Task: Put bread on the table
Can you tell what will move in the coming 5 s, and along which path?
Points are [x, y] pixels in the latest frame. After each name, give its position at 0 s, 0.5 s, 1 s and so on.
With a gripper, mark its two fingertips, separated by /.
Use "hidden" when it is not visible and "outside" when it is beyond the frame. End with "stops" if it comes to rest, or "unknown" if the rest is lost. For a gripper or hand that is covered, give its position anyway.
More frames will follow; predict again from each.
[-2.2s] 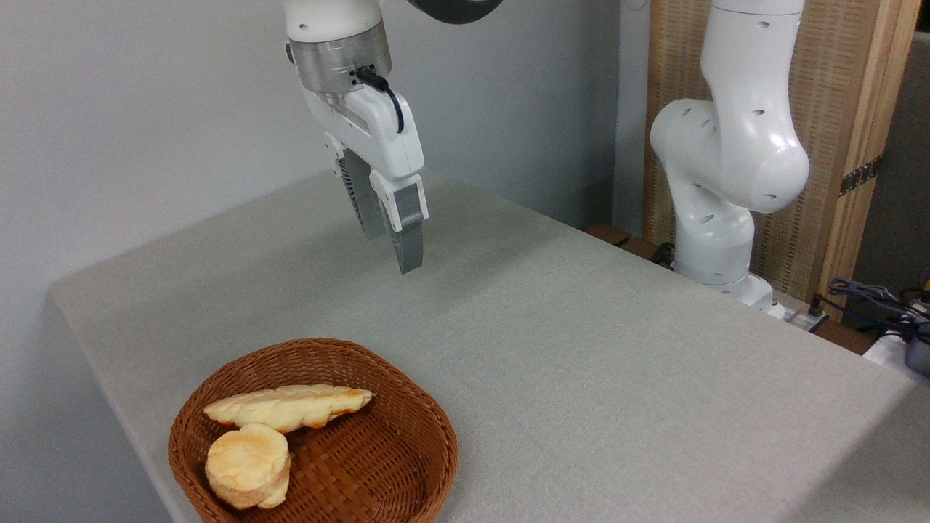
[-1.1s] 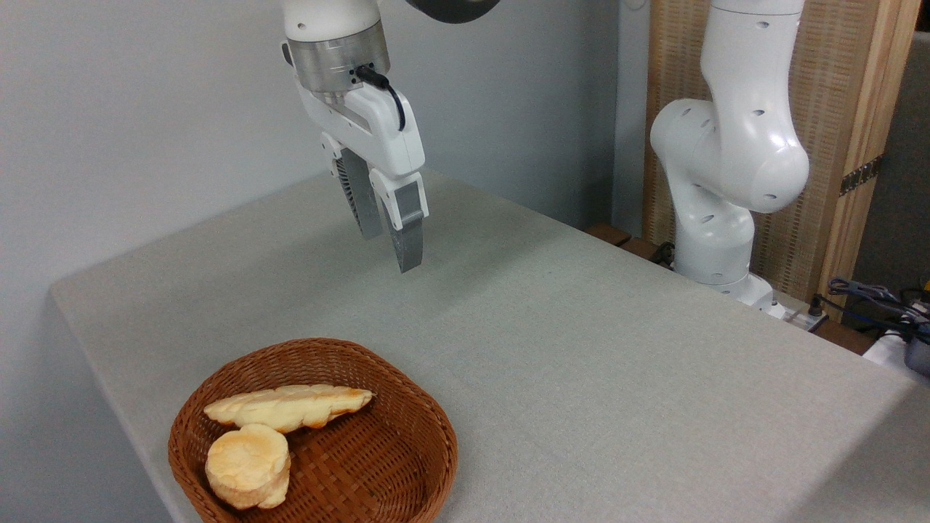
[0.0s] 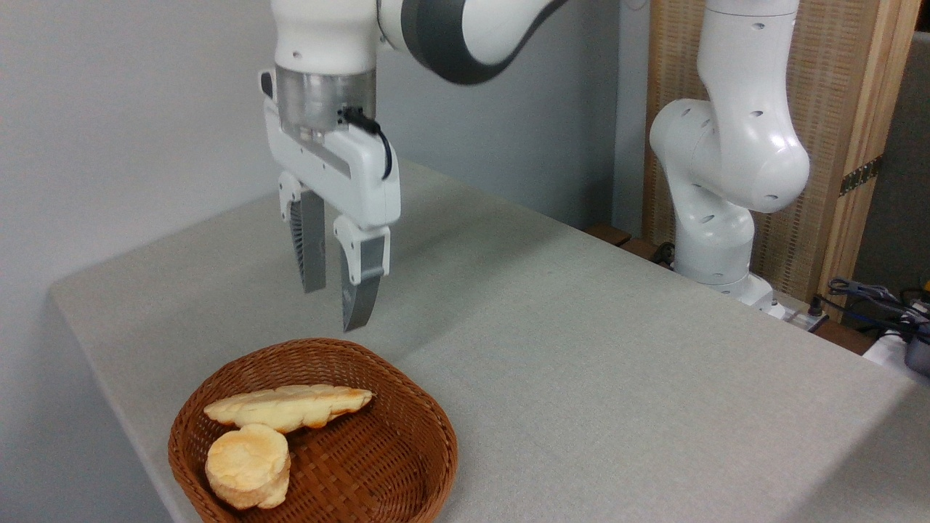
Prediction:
long braided bread: [288, 405] [288, 405] [288, 405] [286, 400] [285, 395] [285, 397] [287, 402] [286, 401] [280, 385] [296, 344] [359, 296]
robot gripper: [314, 291]/[353, 328] [311, 335]/[350, 373] [309, 380]/[347, 418] [306, 388]/[343, 426] [305, 386]/[341, 424] [307, 388]/[339, 422] [310, 392]/[334, 419] [308, 388]/[329, 412] [298, 362]/[318, 384] [310, 315]/[329, 337] [369, 269]/[389, 289]

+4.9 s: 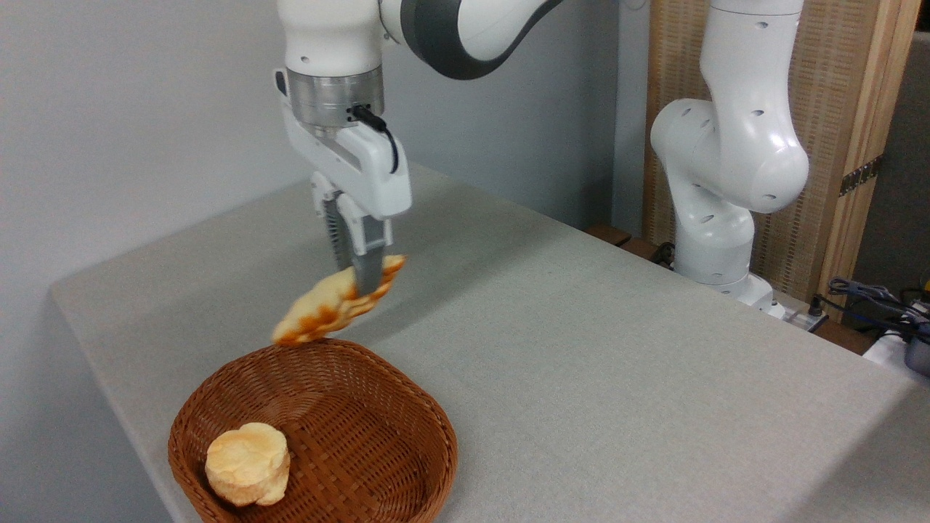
long braided bread: [337, 302] [387, 302] [422, 308] [438, 318] [441, 329] [443, 338] stops
robot gripper: [349, 273]/[368, 295] [381, 268]/[403, 291] [395, 268]/[420, 293] [390, 263]/[420, 291] [371, 255]/[409, 286] [356, 249]/[400, 282] [357, 250]/[403, 283] [357, 251]/[403, 283] [355, 249]/[400, 281] stops

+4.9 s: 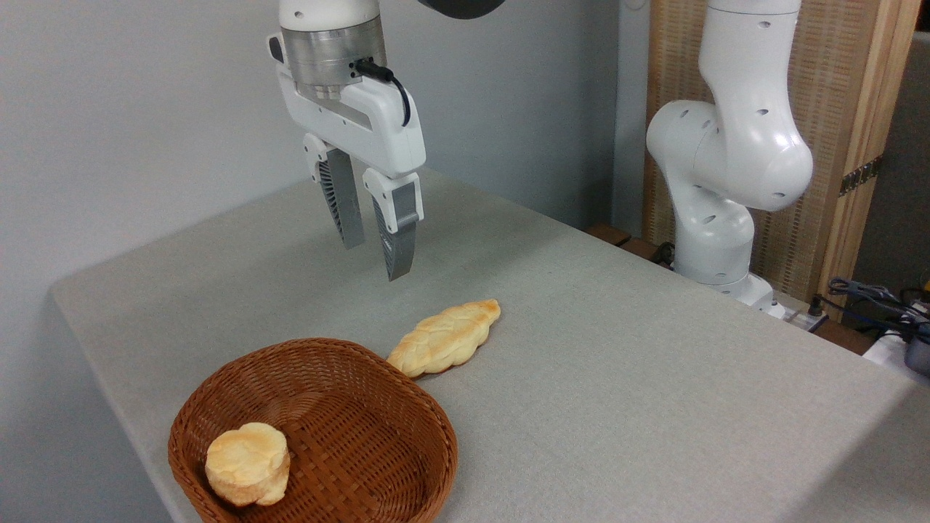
robot gripper: [353, 245]/[397, 278] [352, 244]/[396, 276] [352, 244]/[395, 276] [352, 244]/[395, 276] [352, 244]/[395, 276] [352, 244]/[396, 276] [355, 245]/[399, 277] [354, 249]/[397, 281] [305, 280]/[348, 317] [253, 348]/[296, 391] [225, 413]/[269, 459]

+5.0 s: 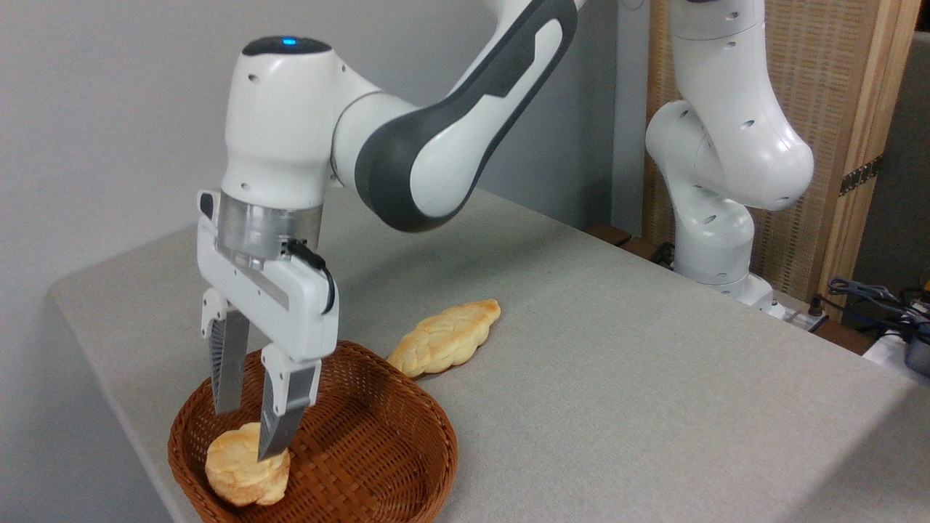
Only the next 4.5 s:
round bread bun: [248, 465] [247, 468] [246, 465] [239, 456] [271, 423] [328, 374] [385, 325] [419, 318] [446, 321] [474, 325]
robot gripper: [225, 413]/[269, 459] [225, 453]/[267, 501] [225, 455]/[266, 503] [228, 453]/[259, 489] [261, 421]/[290, 452] [314, 370]/[347, 399] [367, 320]/[404, 346] [386, 302]/[425, 329] [397, 292]/[437, 321] [408, 282]/[448, 313]

